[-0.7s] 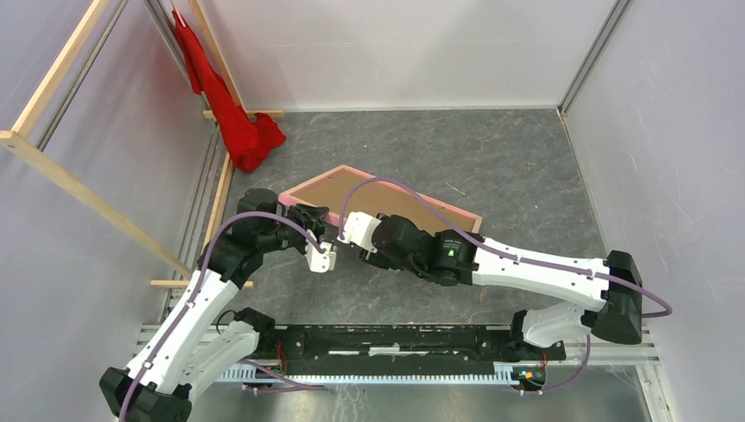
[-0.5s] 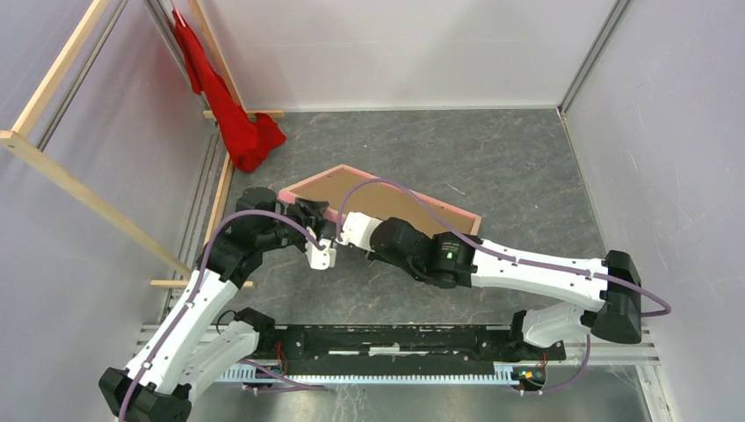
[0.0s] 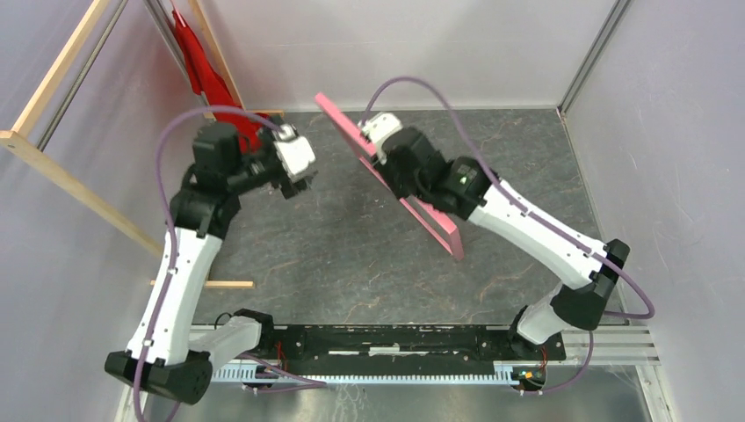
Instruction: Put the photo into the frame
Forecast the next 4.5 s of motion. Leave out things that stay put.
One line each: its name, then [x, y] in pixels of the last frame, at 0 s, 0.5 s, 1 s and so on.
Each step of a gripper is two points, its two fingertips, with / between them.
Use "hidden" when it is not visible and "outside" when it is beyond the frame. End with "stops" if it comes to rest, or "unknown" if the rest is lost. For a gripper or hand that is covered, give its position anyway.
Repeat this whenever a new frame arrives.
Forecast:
pink picture frame with photo: [395, 177] [400, 185] [406, 193] [412, 201] [403, 212] [397, 218] stops
robot's left gripper: [299, 133]/[317, 171] [306, 157]/[324, 184] [308, 191]/[326, 211] [305, 196]/[325, 216] [293, 204]/[317, 220] [288, 208]/[314, 219] [281, 198]/[309, 205] [275, 201]/[304, 207] [274, 196]/[303, 201] [274, 196]/[303, 201]
robot's right gripper: [389, 177]/[397, 172] [433, 139]/[440, 139] [482, 136]/[488, 139] [458, 209]/[463, 212] [443, 223]/[449, 226] [448, 214]/[474, 220] [515, 209]/[546, 224] [525, 225]/[557, 240] [522, 207]/[555, 219] [524, 206]/[557, 217]

